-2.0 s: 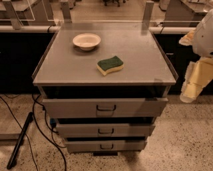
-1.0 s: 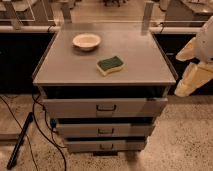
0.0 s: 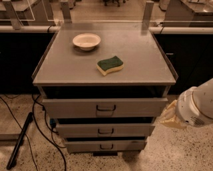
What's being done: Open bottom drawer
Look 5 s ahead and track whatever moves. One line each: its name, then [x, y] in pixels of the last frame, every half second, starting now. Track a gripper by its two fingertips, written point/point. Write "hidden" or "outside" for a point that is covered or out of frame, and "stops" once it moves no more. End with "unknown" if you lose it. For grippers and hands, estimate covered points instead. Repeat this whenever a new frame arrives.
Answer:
white gripper with yellow fingers: [160, 118]/[161, 122] [159, 125]/[160, 130] [156, 143]/[156, 148] [154, 149]/[154, 154] [151, 153]/[152, 158] [145, 159]/[146, 164] [139, 164]/[140, 170] [138, 165]/[139, 170] [138, 167]/[140, 170] [137, 169]/[139, 170] [136, 168]/[138, 170]

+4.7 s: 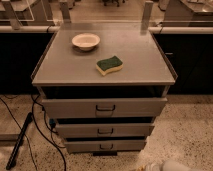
white gripper with yellow fingers: [137, 169]/[138, 170] [136, 168]/[137, 170] [136, 166]/[137, 170] [134, 156]/[134, 170] [133, 145]/[132, 170] [132, 139]/[130, 170] [131, 138]/[130, 169] [131, 138]/[129, 166] [130, 138]/[128, 165] [129, 138]/[127, 164] [127, 137]/[126, 164]

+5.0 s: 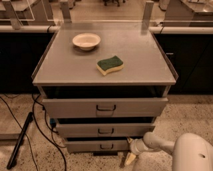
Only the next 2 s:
gray drawer with black handle: [106, 146] [106, 146] [106, 148] [106, 150] [106, 151]
white gripper with yellow fingers: [127, 137]/[126, 164] [127, 138]/[127, 165] [127, 140]/[128, 168] [128, 144]/[131, 170] [130, 146]/[133, 170]

